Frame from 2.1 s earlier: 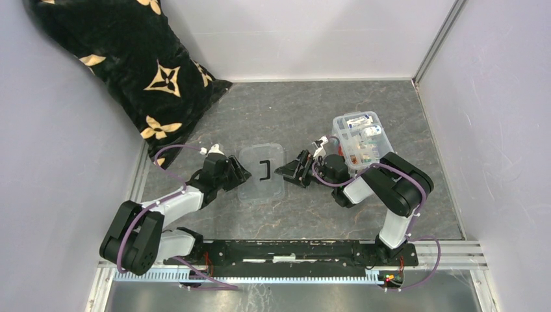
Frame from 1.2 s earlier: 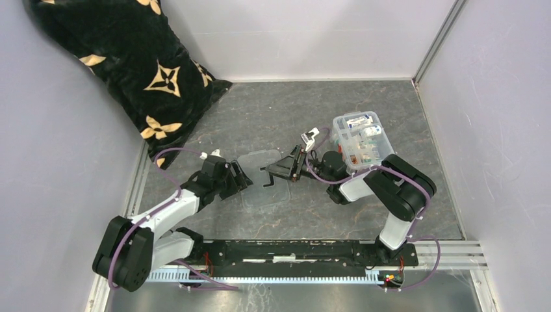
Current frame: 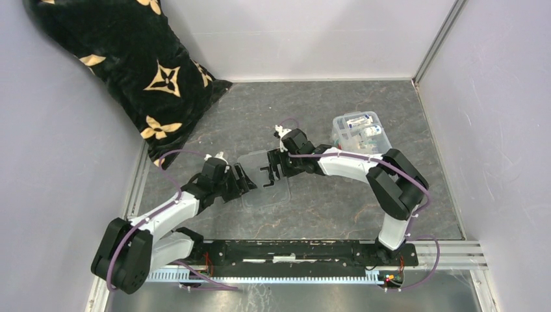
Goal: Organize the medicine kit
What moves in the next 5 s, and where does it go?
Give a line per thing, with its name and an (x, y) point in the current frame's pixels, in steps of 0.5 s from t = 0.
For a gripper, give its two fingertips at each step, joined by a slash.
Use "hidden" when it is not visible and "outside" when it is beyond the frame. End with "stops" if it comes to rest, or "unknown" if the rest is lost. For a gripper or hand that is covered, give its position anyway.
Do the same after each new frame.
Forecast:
robot's left gripper: (241, 194)/(256, 187) (250, 195)/(262, 190) (249, 195)/(262, 190) (242, 177)/(256, 171) (239, 180)/(254, 174) (237, 180)/(252, 174) (234, 182)/(249, 176) (204, 159)/(221, 150) (198, 166)/(215, 156) (198, 169)/(216, 159) (205, 175)/(223, 165)
robot's right gripper: (271, 177)/(286, 171) (274, 174)/(289, 168) (276, 172)/(290, 167) (277, 170)/(289, 165) (282, 162)/(293, 157) (284, 156)/(297, 151) (270, 171)/(289, 161) (254, 175)/(272, 164) (252, 179)/(271, 169) (251, 179)/(270, 168) (274, 152)/(294, 143)

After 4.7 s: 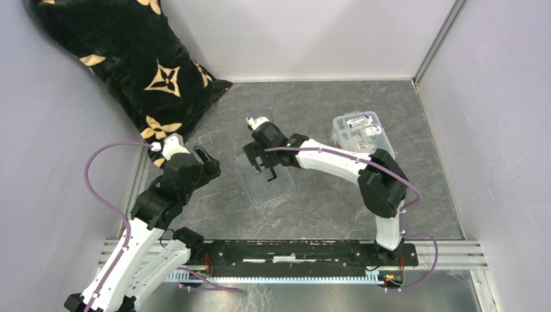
robot's left gripper: (199, 171)/(218, 161) (206, 174)/(225, 165) stops
robot's right gripper: (257, 165)/(277, 154) (275, 159)/(292, 150) (273, 166)/(289, 158) (274, 164)/(283, 159) (278, 161)/(285, 158) (273, 164)/(290, 156) (272, 166)/(288, 159) (272, 164)/(289, 157) (271, 165)/(287, 157) stops

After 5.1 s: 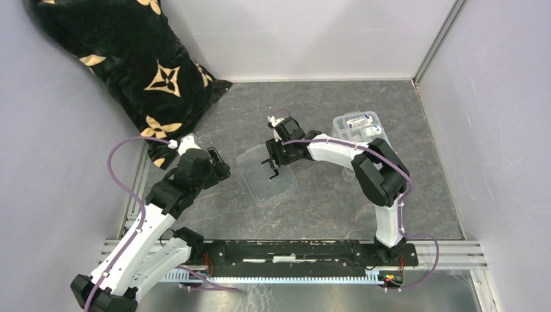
robot's left gripper: (209, 175)/(228, 166) (212, 175)/(230, 166) (220, 180)/(239, 172) (231, 183)/(249, 176) (238, 183)/(254, 177) (240, 181)/(255, 175) (237, 183)/(253, 176) (241, 182)/(260, 175) (240, 190)/(255, 182) (247, 190)/(261, 182) (249, 188)/(262, 181)
robot's right gripper: (274, 165)/(285, 160) (279, 155)/(287, 152) (275, 158)/(289, 153) (273, 168)/(286, 162) (276, 167)/(284, 163) (276, 174)/(284, 171) (289, 167)/(299, 163) (308, 188)/(308, 188) (306, 188)/(306, 188) (294, 185)/(294, 185) (286, 186)/(286, 186)

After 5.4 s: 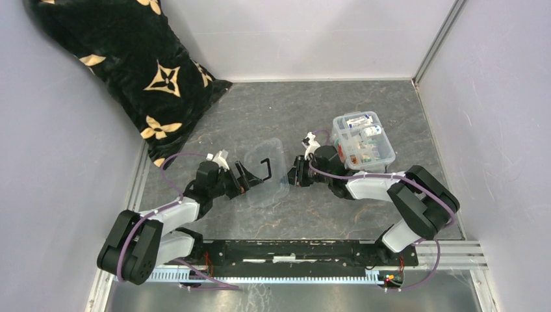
clear plastic lid with black handle: (266, 172) (264, 170) (262, 168) (262, 169) (273, 164) (280, 161) (280, 161) (280, 161) (280, 161) (282, 162) (287, 156)
robot's left gripper: (249, 188)/(262, 181) (248, 189)/(262, 182) (246, 188)/(260, 181) (244, 187)/(259, 180) (245, 185)/(259, 177) (245, 184)/(260, 177) (218, 172)/(235, 161) (211, 175)/(228, 163) (211, 175)/(229, 163) (215, 174)/(233, 163) (231, 168)/(246, 160)
robot's right gripper: (281, 180)/(284, 180) (274, 172)/(277, 172) (271, 172)/(275, 173) (267, 169)/(271, 171) (259, 172)/(265, 170) (263, 178)/(273, 173) (269, 175)/(279, 167) (265, 176)/(272, 170) (268, 177)/(269, 176) (271, 176)/(271, 176) (277, 162)/(277, 162)

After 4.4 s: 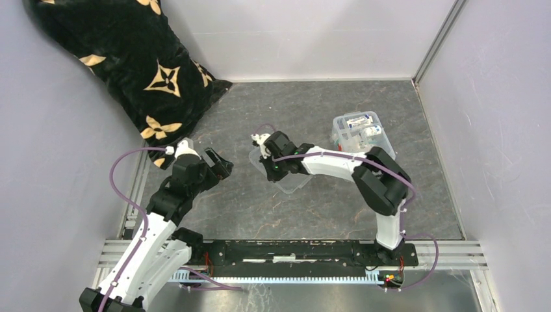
clear plastic lid with black handle: (282, 163) (288, 157) (278, 145) (271, 138) (268, 135) (270, 135) (271, 133) (263, 137) (255, 143) stops
clear box of medicine supplies: (362, 145) (362, 145) (362, 145) (362, 145) (362, 145) (362, 145) (362, 145) (362, 145) (361, 145) (355, 145) (333, 150)
robot's left gripper: (213, 175)/(231, 163) (229, 168)/(245, 159) (241, 161)/(254, 156) (253, 151)/(262, 147) (259, 144)/(264, 142) (264, 142)/(264, 142) (262, 142)/(262, 142) (257, 142)/(257, 142) (250, 147)/(250, 147) (245, 141)/(245, 141) (249, 142)/(249, 142)
robot's right gripper: (270, 177)/(270, 177) (277, 163)/(277, 163) (272, 150)/(272, 150) (269, 143)/(269, 143) (268, 138)/(268, 138) (269, 138)/(269, 138) (288, 126)/(293, 125) (356, 111)/(374, 112) (404, 137)/(404, 137) (377, 140)/(377, 140) (343, 150)/(343, 150)

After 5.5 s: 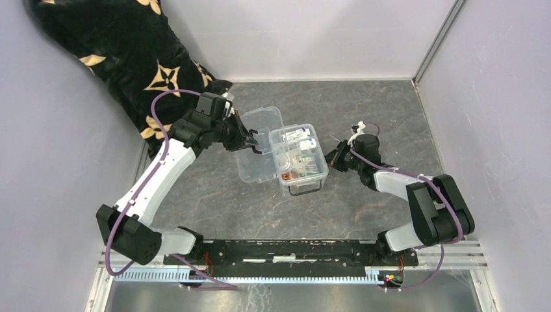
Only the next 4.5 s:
clear plastic lid with black handle: (259, 145) (268, 150) (275, 154) (279, 155) stops
clear box of medicine supplies: (298, 159) (284, 161) stops
robot's left gripper: (257, 143)/(257, 143) (265, 146)/(265, 146) (272, 150)/(272, 150) (277, 151)/(277, 151) (279, 153)/(279, 153) (280, 153)/(280, 153) (278, 153)/(286, 151) (277, 145)/(293, 141) (286, 147)/(301, 144) (289, 144)/(305, 141)
robot's right gripper: (320, 159)/(320, 159) (305, 166)/(305, 166) (318, 169)/(318, 169) (325, 176)/(325, 176) (329, 177)/(329, 177) (331, 178)/(331, 178) (331, 176)/(331, 176) (334, 176)/(334, 176) (336, 176)/(336, 176) (340, 173)/(340, 173)

